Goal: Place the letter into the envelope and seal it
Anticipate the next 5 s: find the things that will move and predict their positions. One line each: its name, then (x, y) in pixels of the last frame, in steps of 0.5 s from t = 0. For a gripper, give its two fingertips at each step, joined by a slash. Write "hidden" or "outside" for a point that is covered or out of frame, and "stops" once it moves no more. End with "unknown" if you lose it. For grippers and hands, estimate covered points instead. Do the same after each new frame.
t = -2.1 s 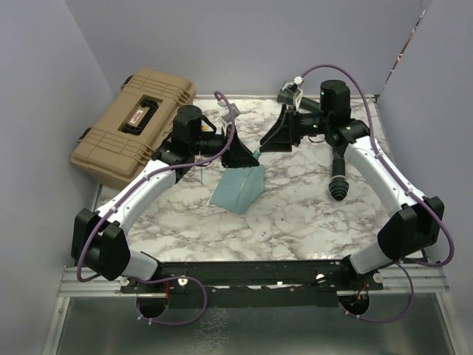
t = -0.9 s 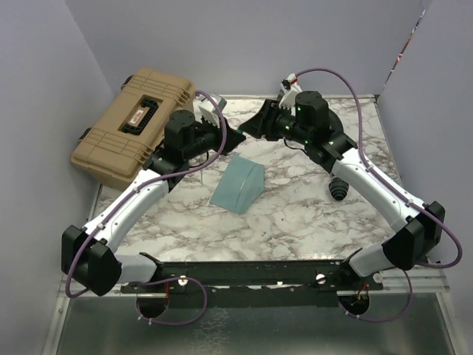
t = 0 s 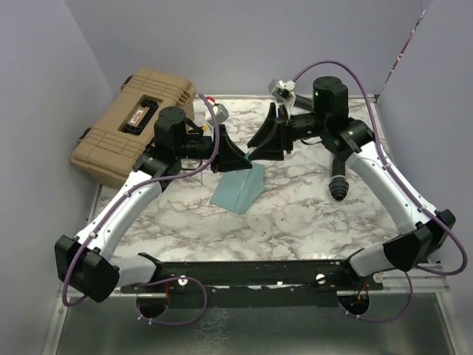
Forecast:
green and white glue stick: (248, 155) (249, 155) (248, 153) (242, 141) (243, 146) (251, 156) (251, 152) (245, 141) (243, 141) (242, 141) (258, 118)
robot's left gripper: (252, 162)/(252, 163) (252, 163)/(252, 164) (252, 161)/(252, 162) (242, 142)/(243, 142) (248, 154)/(248, 154) (254, 162)/(254, 163) (254, 157)/(254, 158) (249, 146)/(250, 147) (247, 144)/(247, 144) (245, 143)/(249, 146) (244, 126)/(251, 125)
robot's right gripper: (249, 157)/(247, 147) (250, 160)/(248, 154) (247, 153)/(246, 151) (240, 131)/(242, 132) (253, 130)/(263, 129) (252, 150)/(253, 145) (253, 145)/(253, 145) (244, 132)/(253, 136) (242, 138)/(248, 140) (243, 135)/(244, 136) (264, 108)/(265, 109)

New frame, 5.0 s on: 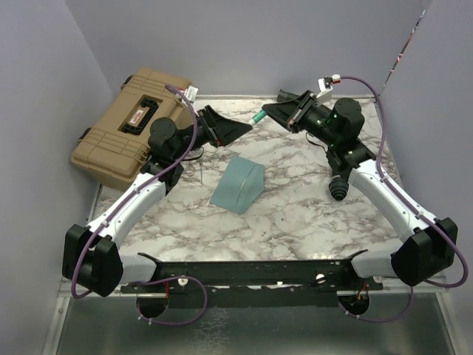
green and white glue stick: (258, 118) (255, 114) (254, 116) (255, 118) (257, 121) (259, 125) (260, 124) (261, 125) (261, 124) (268, 138) (248, 185)
robot's left gripper: (244, 126)/(251, 125) (251, 122)/(250, 117) (250, 120)/(250, 118) (250, 119)/(250, 118) (255, 122)/(255, 121) (257, 124)/(257, 123) (256, 123)/(256, 123) (257, 124)/(257, 124) (257, 126)/(258, 124) (227, 152)/(239, 149) (227, 187)/(227, 187)
robot's right gripper: (264, 108)/(265, 109) (259, 106)/(260, 107) (258, 109)/(258, 110) (258, 110)/(258, 113) (254, 119)/(256, 125) (258, 122)/(259, 127) (260, 120)/(260, 124) (259, 122)/(259, 125) (259, 123)/(259, 124) (266, 135)/(269, 135) (245, 182)/(248, 180)

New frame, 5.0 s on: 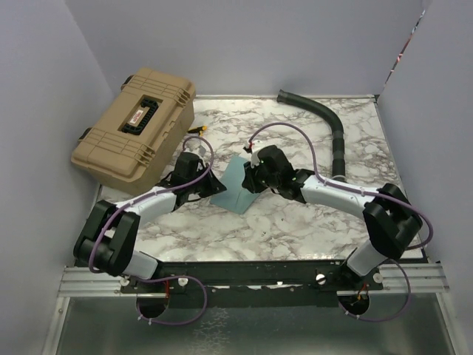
green and white glue stick: (248, 185) (245, 182) (241, 185) (238, 182) (238, 180) (240, 179) (241, 179) (239, 185) stops
robot's left gripper: (227, 188)/(227, 188) (232, 201)/(232, 201) (232, 200)/(232, 200) (233, 202)/(233, 202) (232, 202)/(232, 202) stops
robot's right gripper: (245, 182)/(248, 180) (241, 180)/(244, 178) (239, 184)/(242, 182) (238, 180)/(241, 178) (237, 180)/(240, 178) (237, 184)/(240, 183) (238, 176)/(241, 174) (237, 187)/(240, 185) (240, 172)/(243, 170) (233, 186)/(236, 184) (239, 177)/(242, 175)

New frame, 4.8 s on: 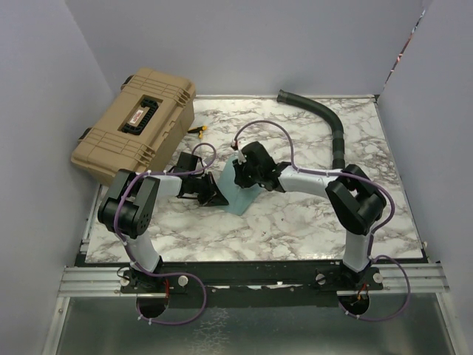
green and white glue stick: (239, 182) (238, 189) (233, 186) (236, 182) (247, 166) (268, 182) (284, 191) (292, 195) stops
robot's left gripper: (228, 202)/(228, 202) (228, 202)/(228, 202) (228, 202)/(228, 202) (228, 202)/(228, 202) (228, 202)/(228, 202) (228, 192)/(235, 186) (229, 184)/(238, 177) (227, 183)/(234, 179) (223, 180)/(227, 178) (225, 187)/(225, 187) (222, 193)/(222, 193)
robot's right gripper: (238, 180)/(241, 178) (236, 185)/(238, 184) (232, 187)/(235, 185) (235, 177)/(238, 176) (242, 166)/(245, 165) (271, 182)/(274, 183) (280, 190)/(282, 193) (290, 192)/(295, 198) (297, 185)/(305, 193) (283, 181)/(284, 183) (264, 181)/(266, 183)

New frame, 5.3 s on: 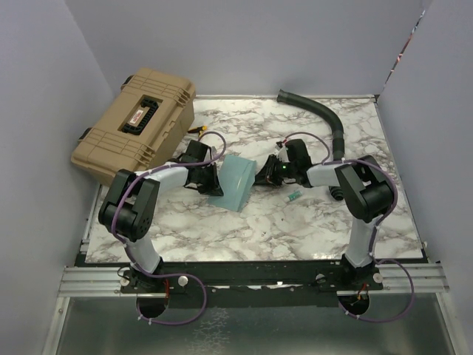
robot's left gripper: (224, 194)/(224, 194) (225, 194)/(225, 194) (226, 194)/(226, 194) (233, 177)/(233, 177) (233, 180)/(233, 180) stops
robot's right gripper: (251, 181)/(253, 182) (243, 182)/(244, 183) (238, 182)/(240, 182) (236, 182)/(238, 181) (236, 182)/(239, 182) (240, 182)/(241, 182) (238, 184)/(239, 184) (233, 184)/(234, 184) (231, 186)/(232, 185) (230, 194)/(232, 193) (231, 202)/(234, 201)

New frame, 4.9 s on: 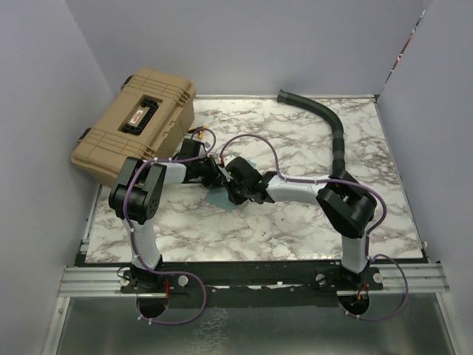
robot's left gripper: (231, 184)/(231, 184) (231, 184)/(231, 184) (232, 199)/(232, 199) (229, 201)/(229, 201) stops
robot's right gripper: (230, 200)/(232, 198) (242, 185)/(245, 184) (235, 178)/(237, 178) (231, 182)/(234, 182) (229, 182)/(234, 180) (231, 181)/(235, 180) (242, 172)/(245, 171) (250, 169)/(254, 168) (233, 183)/(237, 182) (239, 181)/(244, 179) (249, 174)/(254, 172)

